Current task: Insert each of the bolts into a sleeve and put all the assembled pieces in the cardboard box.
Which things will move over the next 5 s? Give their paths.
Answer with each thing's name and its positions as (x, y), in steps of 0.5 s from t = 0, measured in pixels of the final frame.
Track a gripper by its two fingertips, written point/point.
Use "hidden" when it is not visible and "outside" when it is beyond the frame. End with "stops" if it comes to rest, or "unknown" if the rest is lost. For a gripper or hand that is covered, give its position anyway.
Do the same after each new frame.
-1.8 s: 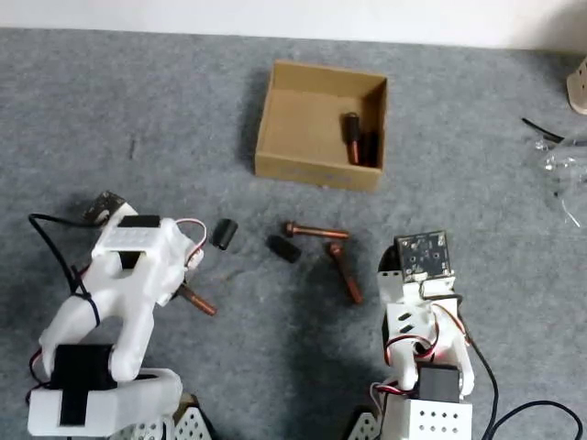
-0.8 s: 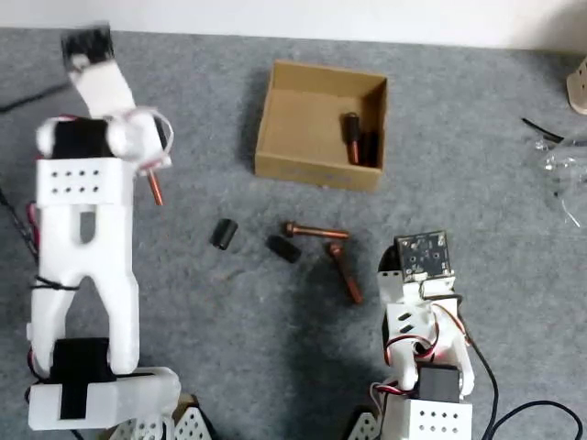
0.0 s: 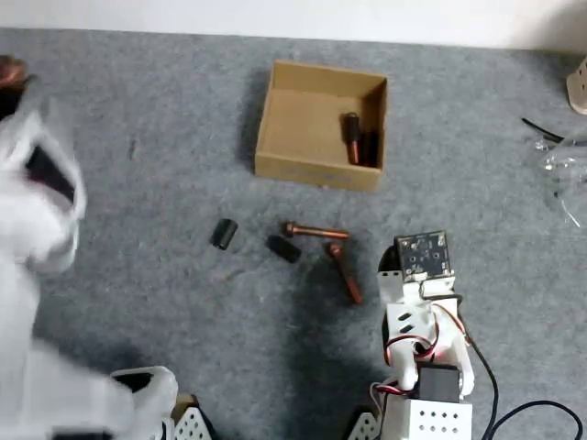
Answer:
copper bolt: (7, 81) (7, 267) (70, 230) (140, 225) (190, 228) (195, 230) (184, 223) (185, 214) (177, 204) (193, 207) (209, 209)
black sleeve: hidden hidden hidden hidden hidden hidden (307, 252) (263, 264) stops
left gripper: (7, 90)/(33, 82) outside (66, 237)/(88, 227) (137, 228)/(152, 223) (187, 228)/(200, 223) (191, 228)/(206, 221) (175, 219)/(189, 211) (169, 208)/(182, 198) (160, 202)/(170, 190) (175, 203)/(187, 191) (191, 203)/(204, 192)
right gripper: (393, 247)/(413, 244) (393, 247)/(413, 244) (393, 247)/(413, 244) (393, 247)/(413, 244) (389, 247)/(409, 244) (359, 243)/(379, 238) (295, 250)/(313, 238) (251, 267)/(270, 249) (249, 269)/(268, 253) stops

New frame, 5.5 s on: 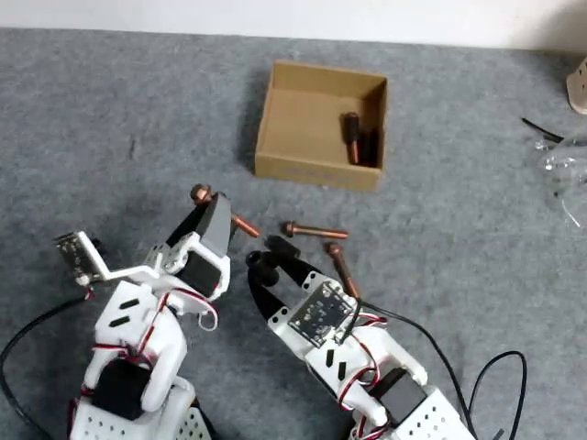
copper bolt: (225, 212) (228, 223) (243, 241) (260, 256) (266, 259) (278, 263) (301, 256) (327, 246) (346, 239) (350, 239) (363, 239)
black sleeve: (262, 268) (263, 268) (267, 267) (269, 269) (271, 268) (278, 262) (299, 254) (324, 245) (345, 240) (349, 239) (362, 237)
left gripper: (207, 204)/(221, 193) (210, 213)/(223, 203) (225, 230)/(240, 222) (244, 245)/(258, 237) (234, 242)/(254, 230) (172, 226)/(220, 191) (160, 219)/(192, 199) (161, 215)/(167, 218) (161, 211)/(166, 213) (161, 210)/(166, 212) (158, 207)/(162, 209)
right gripper: (249, 270)/(268, 254) (251, 271)/(269, 255) (254, 270)/(272, 253) (256, 273)/(274, 255) (259, 271)/(276, 253) (263, 262)/(279, 243) (285, 253)/(302, 236) (310, 244)/(329, 230) (330, 237)/(352, 225) (334, 236)/(356, 224) (349, 234)/(371, 224)

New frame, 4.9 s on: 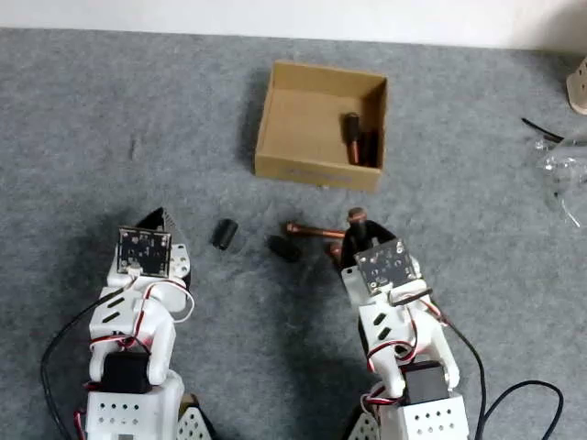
copper bolt: (361, 236) (368, 247) (368, 247) hidden hidden hidden hidden hidden (293, 153) (284, 159) (283, 159)
black sleeve: (360, 236) (366, 244) (366, 244) hidden hidden hidden hidden hidden (289, 149) (280, 158) (280, 159)
left gripper: (160, 208)/(165, 210) (147, 204)/(151, 206) (147, 204)/(151, 206) (149, 204)/(154, 206) (152, 203)/(157, 205) (155, 203)/(160, 205) stops
right gripper: (348, 232)/(370, 222) (354, 242)/(375, 232) (354, 243)/(375, 235) (344, 172)/(364, 165) (329, 130)/(347, 124) (311, 132)/(328, 126) (298, 135)/(322, 126) (316, 123)/(346, 116) (347, 105)/(385, 101) (340, 140)/(384, 132) (318, 228)/(356, 211)

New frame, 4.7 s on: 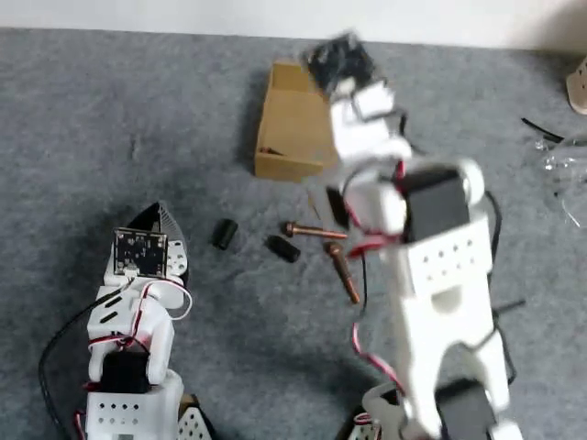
left gripper: (156, 203)/(161, 203) (156, 203)/(161, 203) (156, 203)/(161, 203) (152, 202)/(157, 203) (142, 200)/(146, 201) stops
right gripper: (321, 182)/(363, 168) (316, 258)/(351, 239) (287, 279)/(316, 255) (267, 283)/(294, 258) (257, 272)/(282, 248) (264, 261)/(289, 238) (267, 262)/(292, 239) (269, 261)/(294, 238) (271, 259)/(296, 237) stops

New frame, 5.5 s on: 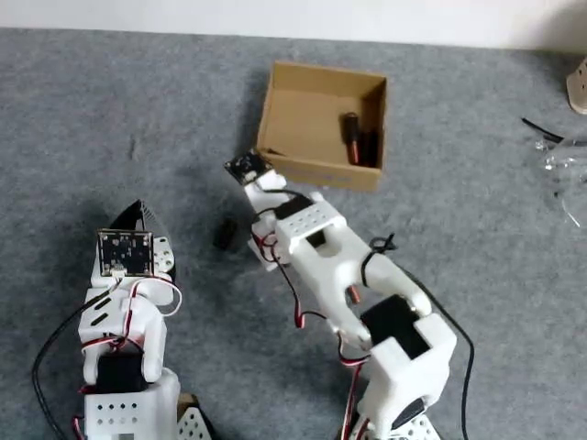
black sleeve: hidden hidden hidden hidden (382, 254) (392, 245) (394, 239) stops
left gripper: (138, 200)/(143, 201) (138, 200)/(143, 201) (138, 200)/(143, 201) (139, 199)/(144, 200) (142, 196)/(147, 198) (153, 205)/(157, 207) (184, 210)/(190, 212) (222, 213)/(229, 216) (267, 217)/(278, 219) (292, 222)/(311, 219) (297, 229)/(319, 218)
right gripper: (276, 255)/(289, 240) (295, 249)/(310, 237) (314, 242)/(331, 234) (338, 240)/(357, 236) (366, 249)/(387, 246) (380, 239)/(403, 238) (381, 233)/(405, 232) stops

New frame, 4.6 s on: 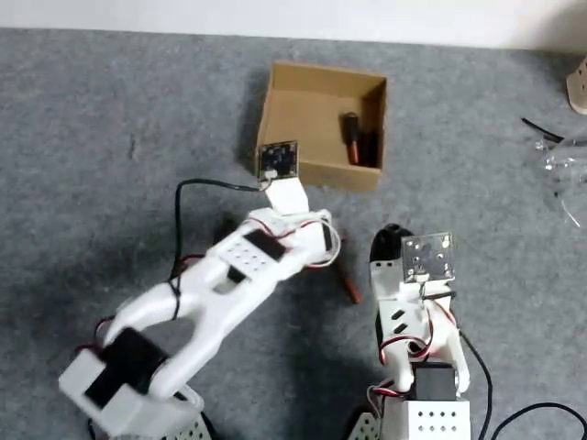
copper bolt: (315, 232) (315, 232) (315, 231) (316, 230) (316, 230) (302, 231) (288, 232) (277, 234) (272, 228) (269, 219) (265, 211)
copper bolt: (345, 273) (345, 273) (345, 273) (345, 273) (345, 273) (331, 297) (320, 316) stops
left gripper: (295, 223)/(316, 219) (298, 230)/(320, 218) (299, 234)/(317, 218) (299, 234)/(312, 219) (298, 233)/(307, 221) (288, 227)/(299, 219) (278, 222)/(290, 218) (272, 220)/(284, 220) (267, 217)/(280, 218) (263, 213)/(276, 215) (260, 213)/(274, 215)

